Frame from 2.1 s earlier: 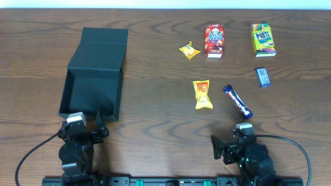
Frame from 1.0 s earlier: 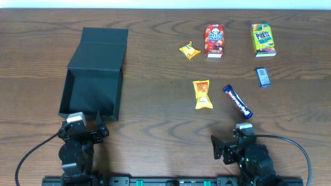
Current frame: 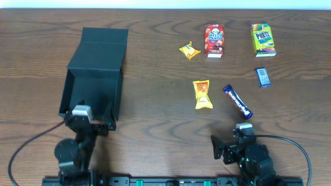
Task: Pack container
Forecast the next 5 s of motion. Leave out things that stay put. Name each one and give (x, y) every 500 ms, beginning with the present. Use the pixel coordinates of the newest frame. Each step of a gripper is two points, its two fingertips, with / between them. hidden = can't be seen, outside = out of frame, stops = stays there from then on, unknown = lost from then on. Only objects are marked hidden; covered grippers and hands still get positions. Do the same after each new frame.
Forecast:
dark green box with open lid: (95, 75) (95, 75) (95, 75) (95, 75) (95, 75) (93, 74) (111, 69) (129, 65) (143, 60) (152, 58) (154, 59)
left gripper: (81, 101)/(111, 101) (78, 61)/(105, 63) (95, 75)/(118, 78) (104, 88)/(126, 90) (108, 90)/(125, 93) (114, 89)/(119, 90) (132, 84)/(137, 85) (150, 79)/(155, 80) (165, 74)/(170, 75) (175, 73)/(181, 74) (175, 69)/(186, 70)

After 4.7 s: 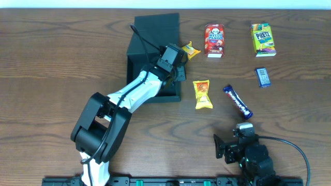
left gripper: (176, 73)/(183, 74) (175, 66)/(187, 68) (166, 57)/(185, 58) (123, 33)/(145, 34) (92, 29)/(113, 29) (88, 29)/(110, 29) (90, 29)/(112, 29) (92, 39)/(110, 40) (94, 48)/(108, 51) (96, 58)/(107, 61) (93, 74)/(103, 78)
right gripper: (214, 134)/(241, 132) (214, 134)/(241, 132) (214, 134)/(241, 132) (214, 134)/(241, 132) (214, 134)/(241, 132) (214, 130)/(241, 128) (218, 119)/(241, 127) (233, 92)/(255, 99) (248, 65)/(270, 70) (264, 37)/(284, 42) (259, 35)/(280, 38)

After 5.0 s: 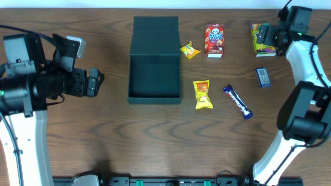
green Pretz box: (263, 40) (263, 40) (263, 40) (263, 40) (263, 41) (258, 32) (222, 27) (164, 50) (151, 65) (147, 70) (145, 74)
left gripper: (93, 74)/(103, 78) (93, 76)/(103, 81) (93, 76)/(103, 80) (93, 75)/(103, 79) (93, 75)/(103, 79) (93, 74)/(103, 78) (90, 73)/(100, 76) (87, 73)/(97, 76) stops
right gripper: (259, 35)/(280, 38) (259, 42)/(280, 44) (255, 44)/(277, 45) (255, 48)/(276, 49) (256, 49)/(275, 49) (252, 42)/(271, 42) (220, 39)/(238, 36) (165, 61)/(181, 55) (148, 75)/(164, 70) (141, 79)/(158, 76) (138, 81)/(155, 79)

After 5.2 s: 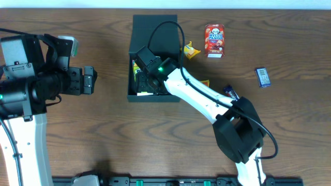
right gripper: (138, 83)/(155, 81) (135, 81)/(154, 80) (135, 76)/(155, 76) (135, 72)/(157, 71) (147, 63)/(169, 61) (168, 52)/(190, 50) (186, 45)/(208, 44) (204, 38)/(226, 39) (203, 47)/(224, 47) (208, 47)/(227, 47) (211, 48)/(227, 47)

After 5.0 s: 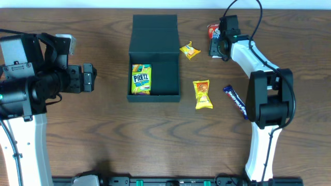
red Hello Panda box: (218, 41) (211, 37) (187, 46) (170, 61) (160, 73) (160, 79) stops
right gripper: (211, 48)/(227, 47) (205, 45)/(221, 44) (183, 55)/(199, 53) (163, 70)/(180, 68) (151, 81)/(169, 78) (148, 81)/(170, 80) (149, 77)/(171, 75) (167, 64)/(189, 61) (199, 64)/(219, 60) (222, 75)/(241, 70) (220, 91)/(236, 86)

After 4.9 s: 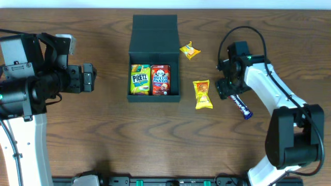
blue Dairy Milk bar: (238, 102) (238, 102) (238, 103) (237, 103) (226, 79) (190, 70) (176, 72) (174, 76) (173, 78) stops
right gripper: (220, 90)/(237, 85) (218, 97)/(235, 91) (221, 97)/(231, 92) (221, 94)/(229, 90) (215, 67)/(223, 64) (183, 55)/(190, 54) (172, 57)/(179, 56) (170, 60)/(177, 59) (168, 60)/(178, 60) (162, 46)/(176, 46) (191, 40)/(206, 40)

